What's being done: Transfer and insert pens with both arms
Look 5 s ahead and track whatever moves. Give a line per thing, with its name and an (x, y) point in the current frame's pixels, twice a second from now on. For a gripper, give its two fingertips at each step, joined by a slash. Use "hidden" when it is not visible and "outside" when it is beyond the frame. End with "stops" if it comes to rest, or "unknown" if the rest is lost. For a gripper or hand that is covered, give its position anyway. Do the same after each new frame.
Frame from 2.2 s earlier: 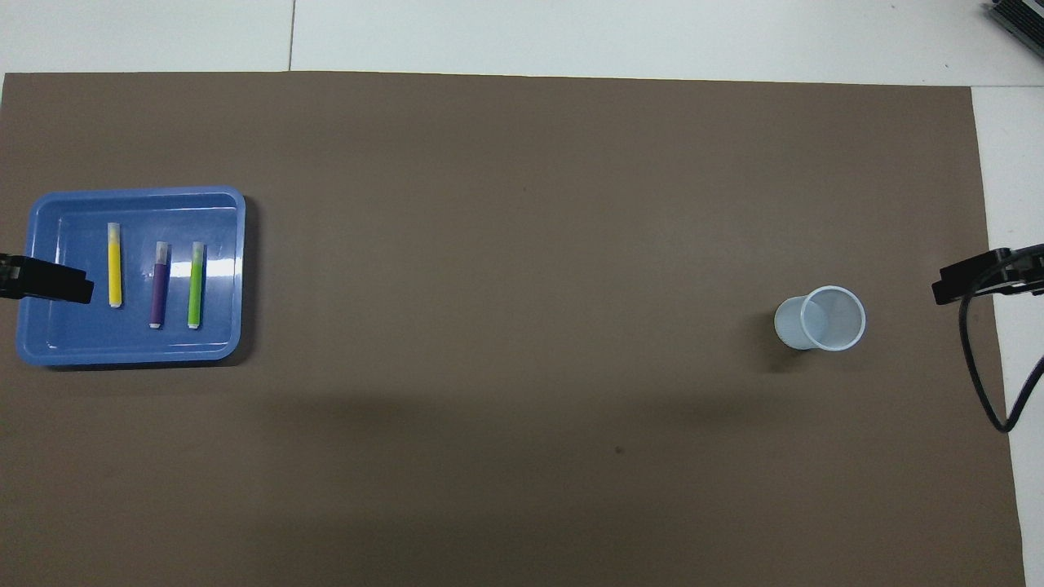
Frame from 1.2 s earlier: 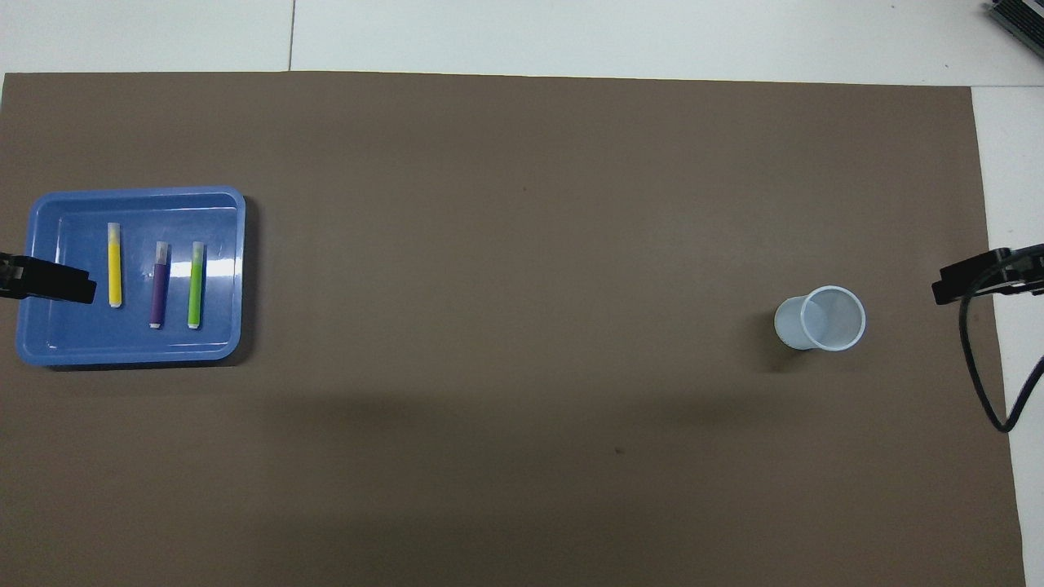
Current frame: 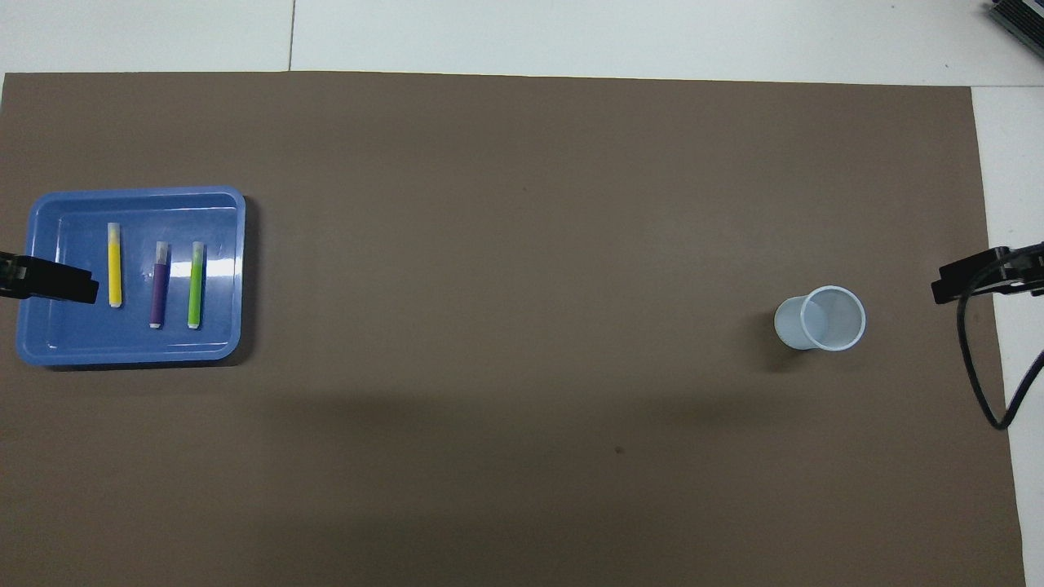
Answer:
robot's left gripper: (84, 290)/outside (85, 290)/outside (84, 290)/outside (84, 290)/outside (84, 290)/outside (84, 290)/outside (84, 290)/outside (83, 290)/outside (78, 280)/outside (57, 267)/outside (76, 260)/outside
robot's right gripper: (1035, 283)/(944, 291) (1034, 283)/(942, 291) outside/(987, 298) outside outside outside/(1041, 379) outside/(1017, 377) outside/(1030, 372) outside/(1008, 364) outside/(983, 355) (1035, 330)/(943, 352)

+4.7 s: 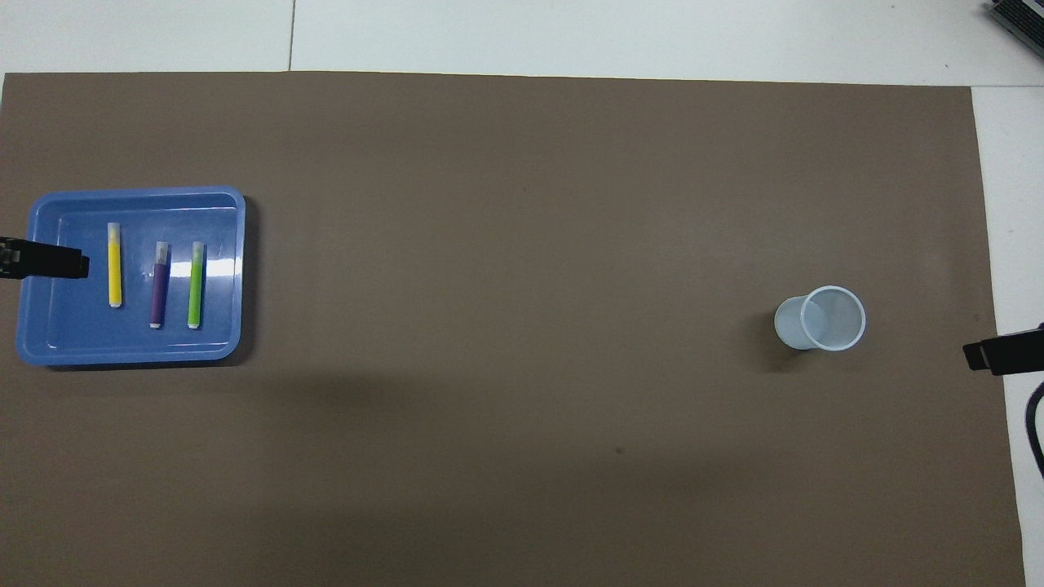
robot's left gripper: (74, 265)/outside (86, 261)/(2, 260) (131, 258)/(57, 258) (166, 253)/(106, 257) (196, 261)/(145, 269) (206, 267)/(157, 275) (216, 266)/(168, 273) (210, 266)/(167, 272) (214, 263)/(172, 269) (202, 262)/(176, 266) (195, 262)/(181, 264)
robot's right gripper: outside/(978, 355) (1016, 324)/(925, 346) (886, 310)/(804, 315) (805, 328)/(728, 319) (759, 337)/(690, 324) (742, 337)/(673, 319) (735, 342)/(665, 325) (735, 343)/(666, 326) (735, 343)/(666, 327) (735, 344)/(665, 327) (731, 339)/(662, 319)

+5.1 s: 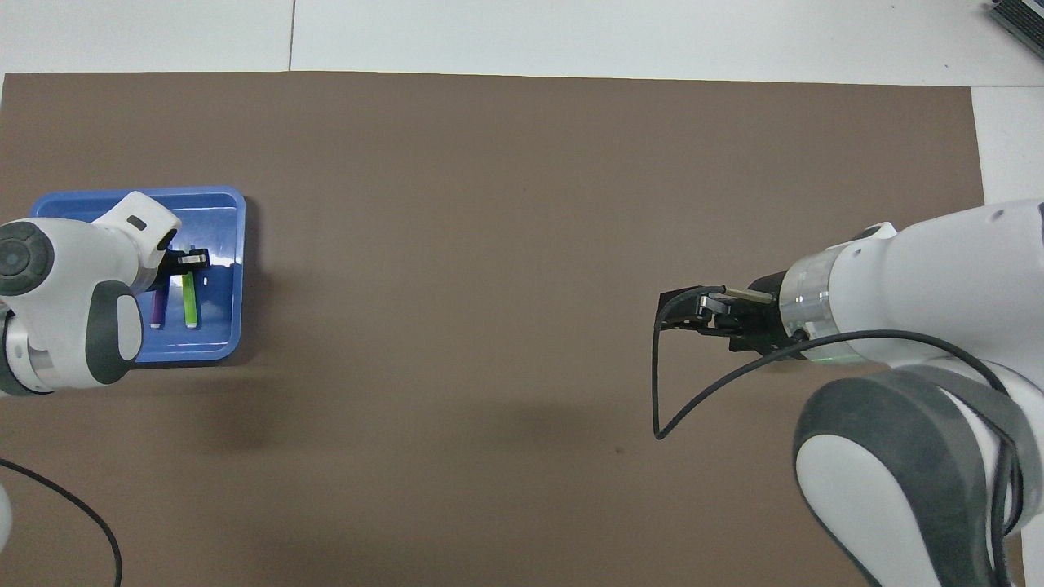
green pen: (188, 285) (188, 285) (188, 285) (188, 287) (185, 296) (182, 299) (162, 304) (132, 299) (113, 284) (83, 272) (90, 263)
robot's left gripper: (194, 262)/(181, 264) (194, 262)/(181, 264) (194, 262)/(181, 264) (194, 263)/(181, 265) (190, 272)/(179, 274) (187, 274)/(175, 276) (167, 278)/(155, 280) (140, 278)/(127, 281) (115, 261)/(103, 268) (35, 243)/(29, 256) (56, 242)/(53, 256)
robot's right gripper: (731, 339)/(662, 319) (731, 338)/(662, 319) (724, 338)/(657, 315) (723, 339)/(656, 315) (723, 339)/(656, 315) (723, 339)/(656, 314) (723, 339)/(656, 314) (715, 341)/(650, 314) (702, 336)/(639, 305) (671, 347)/(609, 314) (646, 344)/(588, 306)

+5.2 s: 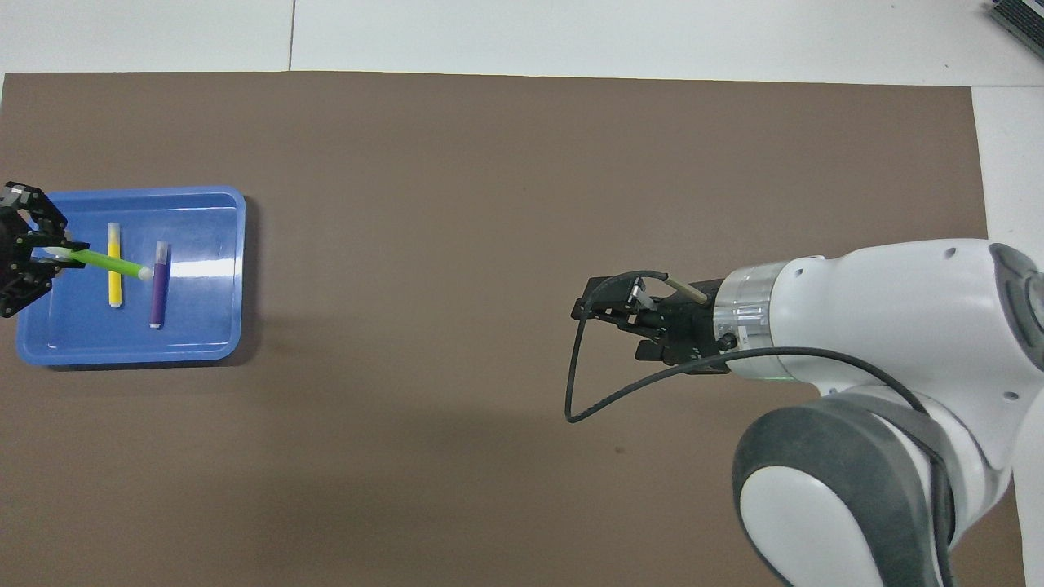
green pen: (98, 261) (231, 266) (329, 282) (385, 300) (422, 317) (435, 324) (442, 328) stops
robot's left gripper: (85, 246)/(83, 260) (205, 250)/(204, 264) (298, 268)/(297, 283) (358, 290)/(358, 304) (382, 303)/(382, 318) (396, 312)/(396, 326) (399, 319)/(400, 334) stops
robot's right gripper: (632, 348)/(574, 311) (592, 347)/(533, 311) (561, 334)/(507, 291) (527, 327)/(478, 279) (493, 336)/(442, 291) (485, 336)/(437, 294) (483, 333)/(440, 296) (474, 326)/(447, 303) (475, 328)/(445, 303) (471, 332)/(441, 308) (469, 340)/(440, 318)

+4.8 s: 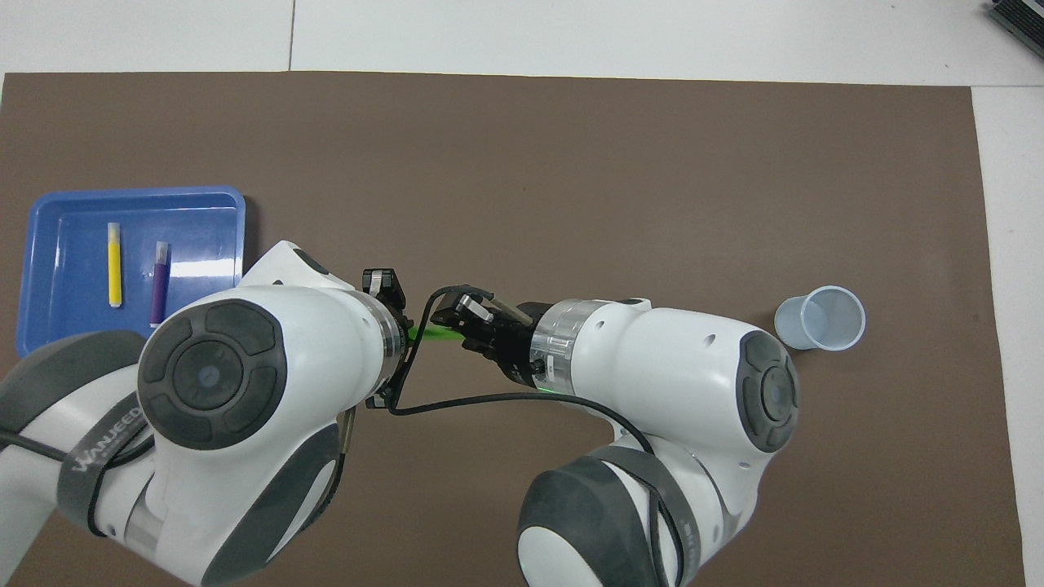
green pen: (445, 333) (446, 334) (447, 334) (447, 335) (449, 330) (450, 332) (490, 336) (564, 327) (684, 329) (822, 320) (854, 303)
robot's left gripper: (402, 322)/(403, 337) (402, 323)/(402, 338) (402, 323)/(403, 338) (403, 324)/(404, 339) (401, 318)/(402, 343) (400, 314)/(401, 347) (399, 314)/(401, 347) (373, 301)/(363, 349) (292, 278)/(253, 321) (159, 267)/(99, 300) (81, 282)/(20, 301)
robot's right gripper: (469, 336)/(441, 313) (464, 342)/(441, 324) (458, 340)/(440, 325) (453, 338)/(438, 327) (453, 336)/(442, 328) (454, 340)/(443, 331) (498, 350)/(485, 346) (586, 337)/(572, 337) (702, 333)/(688, 336) (849, 323)/(835, 329) (887, 303)/(874, 310)

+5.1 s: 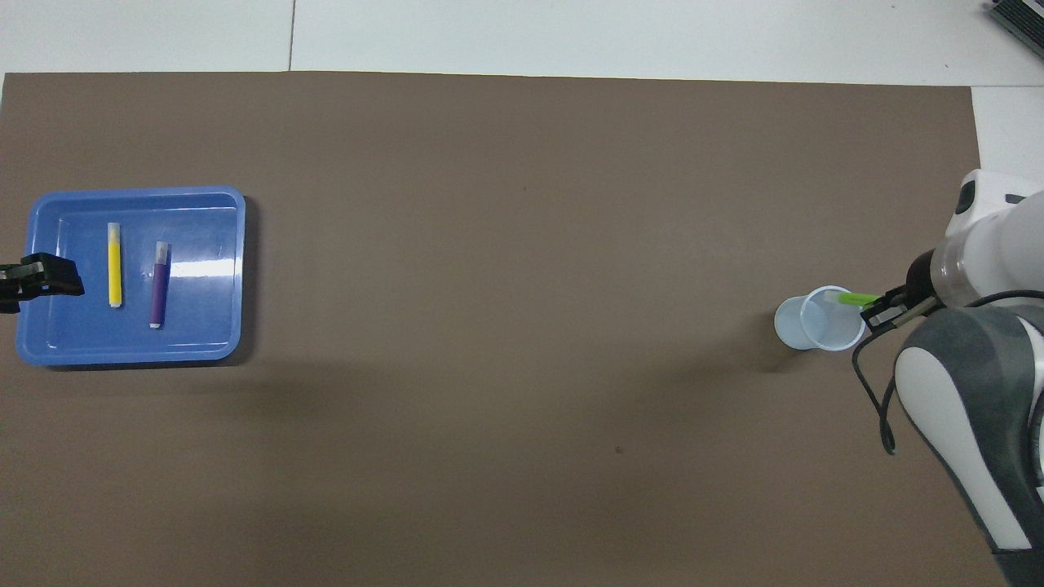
green pen: (858, 300) (857, 309) (836, 326) (822, 327) hidden hidden hidden hidden hidden hidden hidden
robot's left gripper: (70, 285)/(9, 302) (47, 294)/outside (101, 275)/(48, 281) (146, 260)/(99, 265) (164, 260)/(120, 265) (167, 260)/(126, 265) (174, 263)/(132, 270) (171, 265)/(138, 270) (171, 266)/(141, 270) (171, 264)/(146, 268) (165, 263)/(154, 265)
robot's right gripper: (890, 300)/(877, 307) (888, 310)/(875, 317) (881, 316)/(860, 326) (901, 300)/(837, 328) (823, 305)/(754, 318) (718, 319)/(647, 319) (653, 338)/(584, 322) (643, 339)/(576, 316) stops

